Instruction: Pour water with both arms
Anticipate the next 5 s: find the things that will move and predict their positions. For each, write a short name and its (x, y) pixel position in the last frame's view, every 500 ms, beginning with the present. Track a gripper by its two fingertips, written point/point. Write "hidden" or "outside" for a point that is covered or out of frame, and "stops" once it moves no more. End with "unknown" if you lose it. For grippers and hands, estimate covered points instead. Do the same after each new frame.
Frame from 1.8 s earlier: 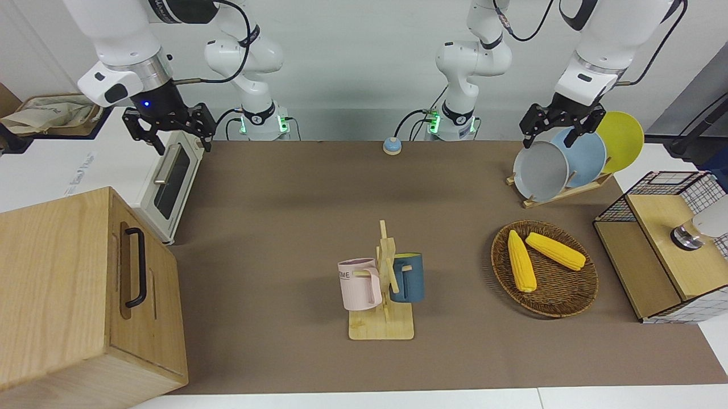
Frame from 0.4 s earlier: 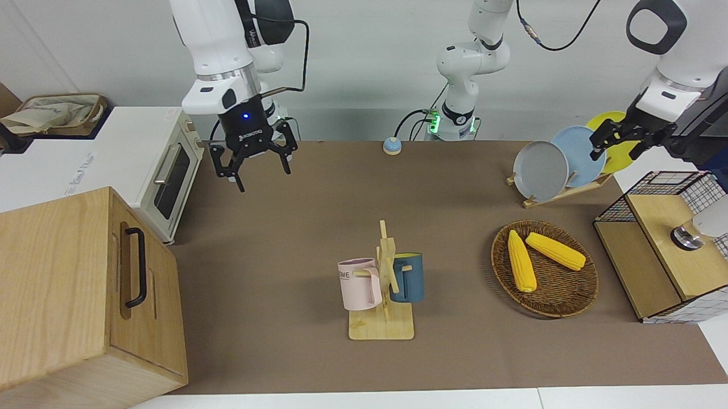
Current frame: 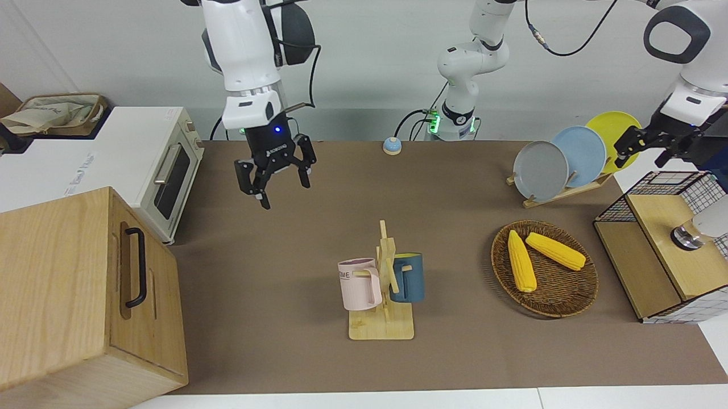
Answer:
left gripper: (267, 208)/(308, 187) (295, 228)/(325, 206) (314, 247)/(339, 222) (325, 264)/(346, 237) (330, 272)/(348, 247) (334, 275)/(347, 256) (338, 279)/(347, 264) stops
right gripper: (618, 166)/(659, 166) (653, 173)/(692, 174) (688, 183)/(718, 181) (705, 200)/(724, 192) (706, 210)/(720, 198) (702, 216)/(714, 203) (698, 223)/(708, 207) (696, 226)/(706, 211) (700, 228)/(704, 213) stops

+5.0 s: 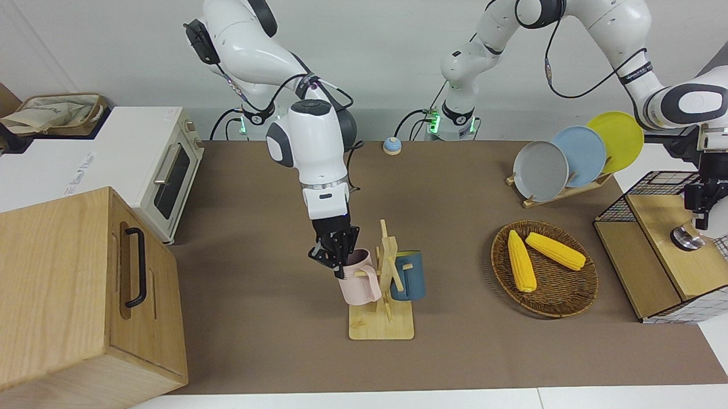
pink mug: (358, 277) (358, 277) (358, 277) (358, 277) (357, 276) (353, 276) (340, 276) (307, 270) (287, 242) (297, 204) (347, 179)
white bottle with steel base: (708, 223) (710, 223) (719, 220) (721, 214) (724, 207) (724, 198) (722, 186) (716, 173) (700, 158) (675, 144) (636, 139)
left gripper: (340, 277)/(345, 265) (340, 277)/(345, 265) (340, 277)/(345, 265) (339, 277)/(344, 264) (338, 276)/(343, 264) (334, 276)/(339, 264) (321, 276)/(326, 264) (287, 270)/(293, 257) (265, 242)/(273, 230) (274, 202)/(283, 191) (326, 175)/(335, 166)
right gripper: (702, 229)/(703, 214) (705, 229)/(706, 213) (715, 226)/(717, 210) (720, 219)/(721, 204) (724, 212)/(725, 197) (726, 201)/(727, 187) (725, 189)/(727, 175) (719, 178)/(722, 163) (695, 167)/(699, 151) (658, 158)/(664, 141) (618, 152)/(627, 135)

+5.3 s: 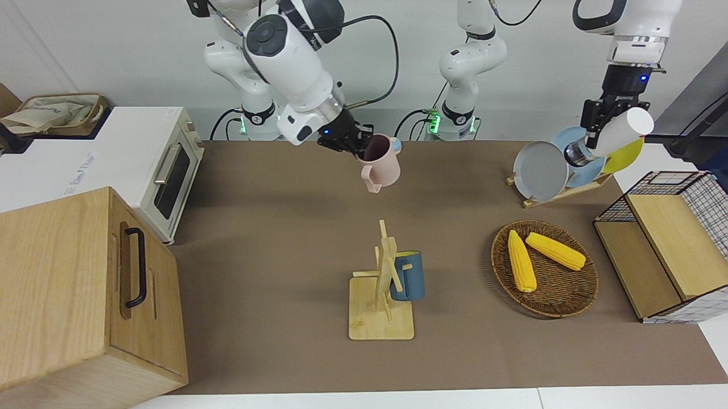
pink mug: (380, 162) (414, 158) (439, 178) (457, 203) (460, 211) stops
white bottle with steel base: (610, 135) (578, 136) (569, 140) (573, 144) (569, 147) (559, 149) (541, 150) (521, 150) (503, 154) (493, 156) (486, 161)
left gripper: (361, 158)/(370, 149) (397, 152)/(405, 144) (424, 173)/(432, 165) (446, 197)/(454, 191) (448, 204)/(456, 199) (428, 199)/(462, 199) (388, 197)/(428, 196) (343, 197)/(384, 193) (274, 195)/(317, 188) (214, 184)/(260, 178) (195, 175)/(241, 170)
right gripper: (591, 148)/(602, 132) (560, 149)/(571, 133) (551, 151)/(563, 135) (555, 156)/(567, 140) (549, 158)/(564, 142) (540, 160)/(558, 145) (522, 159)/(545, 146) (503, 157)/(530, 148) (485, 159)/(512, 152) (476, 161)/(504, 155) (469, 165)/(498, 160)

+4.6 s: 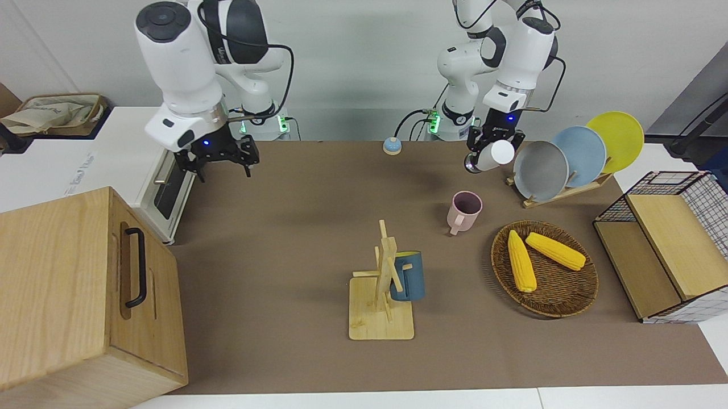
white bottle with steel base: (491, 157) (485, 162) (479, 168) (475, 172) stops
left gripper: (202, 182)/(249, 176) (193, 173)/(239, 168) (183, 165)/(230, 161) (177, 159)/(224, 155) stops
right gripper: (474, 161)/(503, 156) (468, 166)/(497, 161) (462, 170)/(492, 167) (458, 173)/(488, 171) (459, 175)/(489, 172) (459, 176)/(490, 174) (458, 173)/(488, 171) stops

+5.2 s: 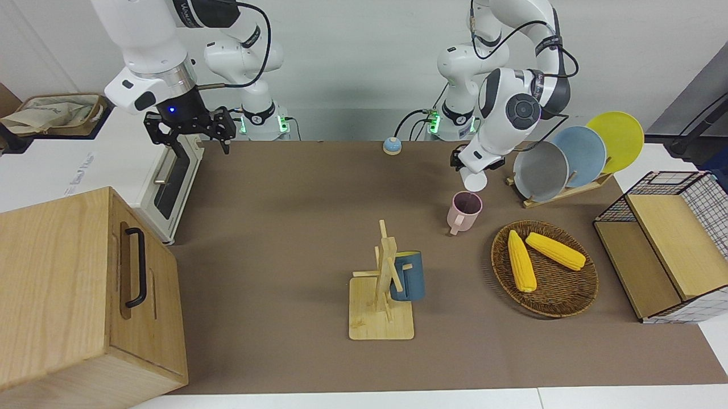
white bottle with steel base: (472, 175) (473, 173) (474, 172) (474, 172) (474, 174) (475, 173) (485, 169) (511, 170) (540, 169) (611, 162) (661, 171)
right gripper: (456, 169)/(486, 168) (457, 167)/(487, 166) (458, 165)/(488, 165) (458, 165)/(488, 165) (458, 170)/(488, 168) (458, 171)/(488, 168) (468, 171)/(498, 167) (494, 176)/(521, 169) (522, 181)/(547, 169) (591, 176)/(608, 159) (641, 185)/(653, 166)

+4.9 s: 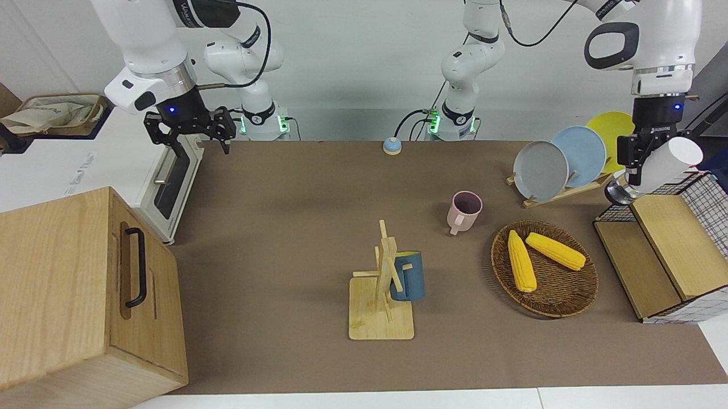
white bottle with steel base: (656, 169) (688, 182) (712, 194) (718, 204) (717, 213) (714, 218) (711, 220) stops
right gripper: (635, 184)/(648, 165) (680, 192)/(685, 174) (712, 200)/(713, 183) (720, 208)/(721, 193) (716, 217)/(717, 202) (711, 224)/(712, 208) (707, 227)/(708, 211) (704, 225)/(712, 210) (701, 224)/(714, 207) (694, 209)/(713, 197) (686, 188)/(710, 184)

